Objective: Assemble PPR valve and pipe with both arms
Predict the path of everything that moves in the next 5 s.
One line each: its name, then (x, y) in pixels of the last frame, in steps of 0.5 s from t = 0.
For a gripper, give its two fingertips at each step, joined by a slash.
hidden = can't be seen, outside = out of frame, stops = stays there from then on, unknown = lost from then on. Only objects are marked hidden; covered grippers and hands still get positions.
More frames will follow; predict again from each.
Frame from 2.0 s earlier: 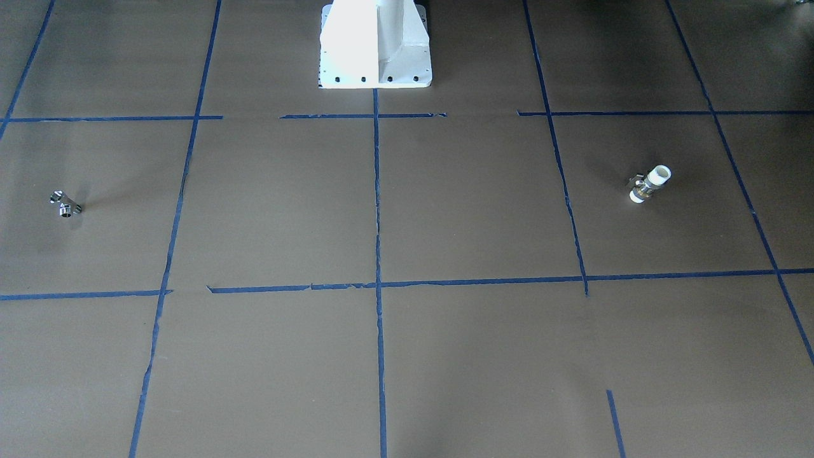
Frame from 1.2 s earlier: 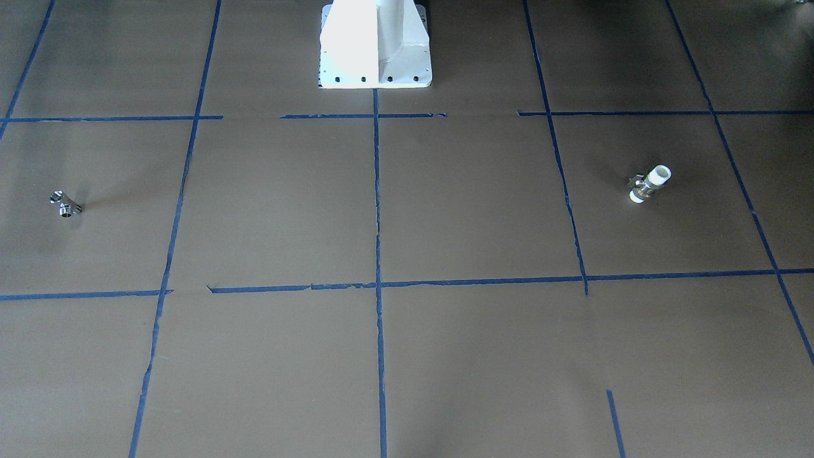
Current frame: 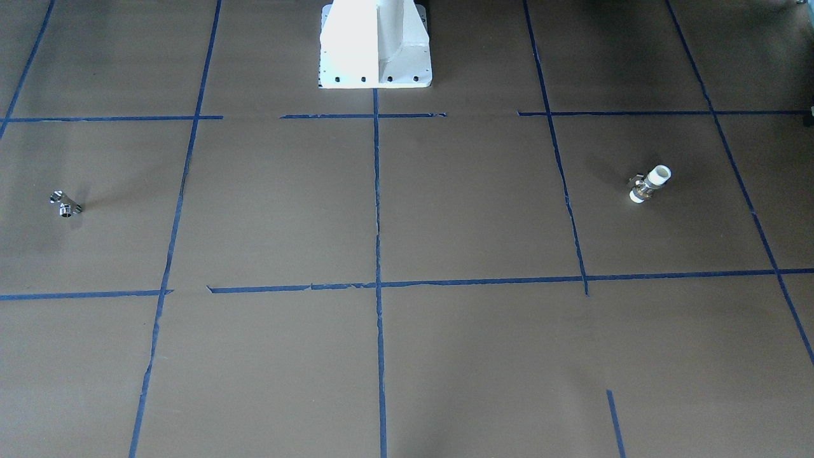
white and brass PPR valve: (649, 184) (649, 184) (649, 184) (649, 184) (649, 184) (649, 184) (644, 184) (623, 183) (603, 182) (500, 173) (435, 173)
robot's left gripper: outside/(806, 123) outside/(767, 140) (737, 169)/(693, 160) (695, 170)/(652, 166) (687, 172)/(644, 169) (681, 173)/(641, 170) (667, 175)/(649, 174) (650, 171)/(634, 169) (601, 171)/(585, 168) (502, 161)/(486, 158) (433, 161)/(415, 160)

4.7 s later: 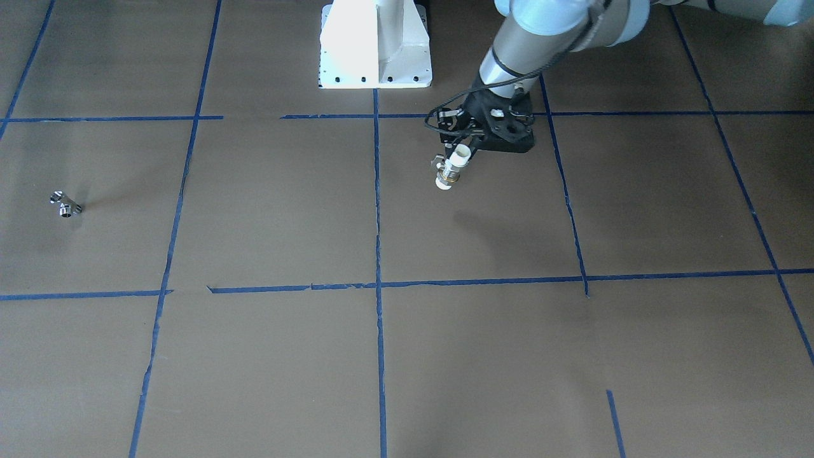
white and brass PPR valve: (452, 168) (420, 178) (389, 187) (377, 193) stops
robot's left gripper: (465, 157)/(447, 156) (410, 170)/(392, 169) (391, 178)/(373, 178) (388, 183)/(370, 183) (388, 185)/(371, 185) (387, 184)/(370, 184) (387, 184)/(370, 184) (394, 187)/(355, 187) (391, 184)/(344, 181) (404, 171)/(355, 166) (438, 170)/(390, 165)
robot's right gripper: outside outside outside outside outside outside outside outside outside outside (11, 169)/outside

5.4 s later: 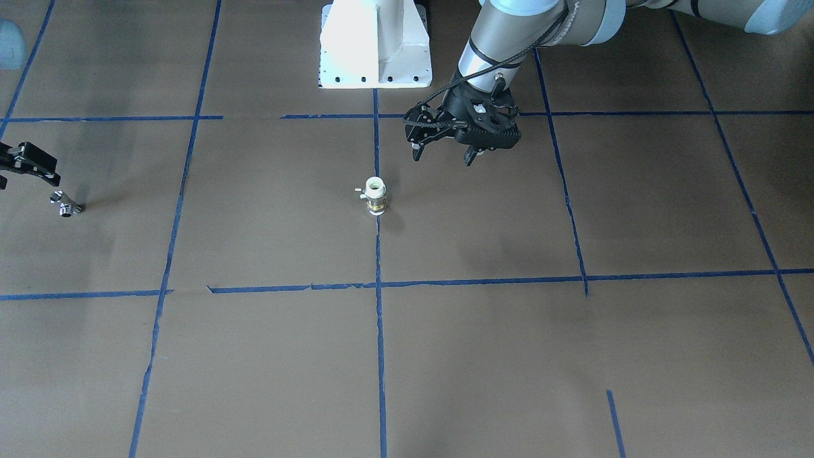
small chrome pipe fitting: (65, 204) (65, 204) (65, 204) (69, 201) (75, 197) (108, 191) (219, 180) (299, 179) (361, 179) (365, 179) (369, 178)
robot's left gripper: (462, 164)/(415, 160) (468, 164)/(421, 160) (467, 164)/(421, 160) (467, 164)/(420, 160) (466, 163)/(419, 159) (466, 160)/(419, 155) (476, 155)/(430, 150) (488, 157)/(443, 153) stops
robot's right gripper: (57, 183)/(8, 186) (81, 194)/(34, 199) (85, 201)/(47, 207) (85, 204)/(53, 209) (78, 202)/(63, 205) (103, 191)/(88, 192) (224, 180)/(210, 179) (332, 170)/(318, 167) (372, 175)/(358, 171) (377, 175)/(363, 171) (381, 173)/(367, 170)

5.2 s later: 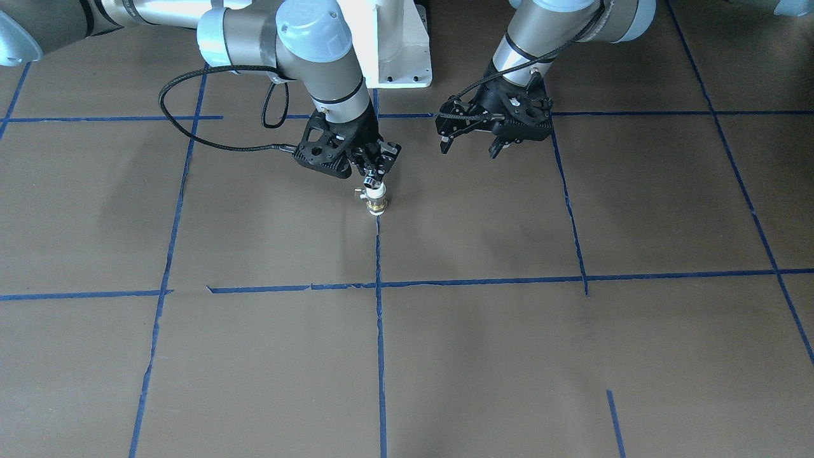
robot's left gripper: (488, 157)/(444, 152) (488, 157)/(443, 152) (486, 155)/(442, 150) (487, 152)/(442, 146) (491, 151)/(445, 146) (526, 160)/(481, 154) (632, 171)/(584, 161) (747, 177)/(696, 164) outside/(794, 154) outside outside
robot's right gripper: (381, 174)/(367, 170) (380, 176)/(366, 172) (379, 177)/(365, 172) (389, 178)/(352, 167) (386, 175)/(342, 163) (300, 156)/(256, 148) (161, 152)/(113, 150) (11, 146)/outside outside outside outside

